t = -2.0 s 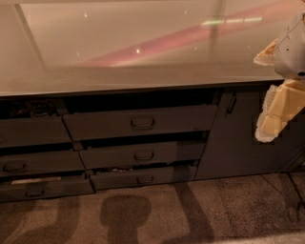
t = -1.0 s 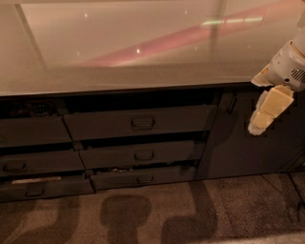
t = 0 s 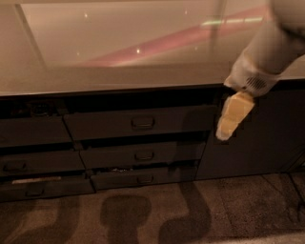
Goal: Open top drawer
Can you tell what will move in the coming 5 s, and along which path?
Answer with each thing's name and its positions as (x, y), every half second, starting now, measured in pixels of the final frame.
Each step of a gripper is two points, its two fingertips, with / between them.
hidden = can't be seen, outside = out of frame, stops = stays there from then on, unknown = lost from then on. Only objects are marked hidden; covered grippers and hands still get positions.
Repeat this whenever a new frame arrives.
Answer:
white robot gripper with yellow fingers: (225, 84)/(222, 138) (212, 95)/(210, 156) (210, 100)/(211, 159) (212, 105)/(216, 175) (212, 104)/(216, 178) (213, 105)/(215, 175) (218, 115)/(217, 173) (219, 119)/(217, 173) (216, 120)/(216, 173) (212, 121)/(215, 173) (208, 121)/(214, 173)

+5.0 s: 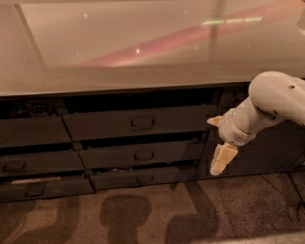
white robot gripper with yellow fingers: (208, 121)/(214, 173) (208, 121)/(214, 175) (208, 120)/(214, 176) (214, 111)/(217, 160) (217, 106)/(218, 153) (214, 105)/(215, 152) (200, 109)/(206, 156) (184, 114)/(197, 162) (177, 118)/(194, 168) (175, 121)/(193, 171) (177, 121)/(194, 172)

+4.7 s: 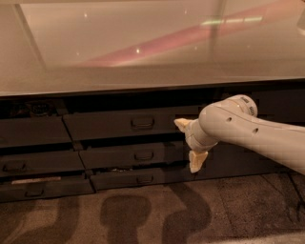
white robot gripper with yellow fingers: (175, 121)/(193, 171) (178, 119)/(194, 170) (181, 115)/(196, 167) (186, 109)/(198, 157) (190, 102)/(201, 147) (195, 96)/(204, 139) (200, 93)/(205, 134) (200, 96)/(206, 138) (203, 101)/(208, 143) (202, 101)/(207, 143) (200, 100)/(205, 143)

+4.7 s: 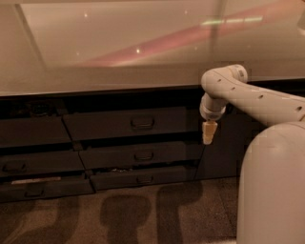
dark gray drawer with metal handle: (141, 121) (141, 121) (141, 121) (141, 122) (141, 122) (141, 123) (141, 125) (141, 126) (141, 127) stops
white robot gripper with yellow fingers: (202, 101)/(207, 143) (199, 99)/(205, 143) (198, 102)/(203, 137) (198, 106)/(201, 129) (198, 110)/(199, 121) (198, 111)/(199, 121) (199, 112)/(199, 123) (200, 114)/(200, 125) (201, 115)/(201, 126) (202, 116)/(202, 127) (203, 118)/(203, 128)

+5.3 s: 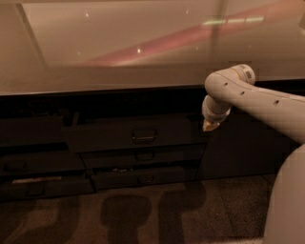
white robot gripper with yellow fingers: (204, 119)/(204, 130) (203, 119)/(203, 131) (203, 120)/(203, 132) (203, 120)/(204, 133) (203, 120)/(205, 134) (203, 121)/(206, 136) (203, 121)/(206, 137) (202, 121)/(205, 139) (203, 122)/(206, 141) stops

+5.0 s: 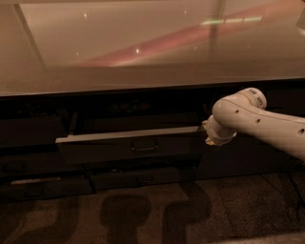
dark gray drawer with metal handle: (142, 135) (142, 136) (142, 136) (142, 137) (142, 137) (142, 139) (142, 141) stops
white robot gripper with yellow fingers: (203, 123)/(206, 142) (203, 125)/(207, 143) (203, 126)/(208, 145) (203, 128)/(208, 147) (203, 129)/(208, 148) (204, 132)/(209, 150) (205, 133)/(211, 154) (207, 114)/(219, 155) (208, 120)/(214, 143) (210, 126)/(213, 135) (211, 128)/(213, 133)

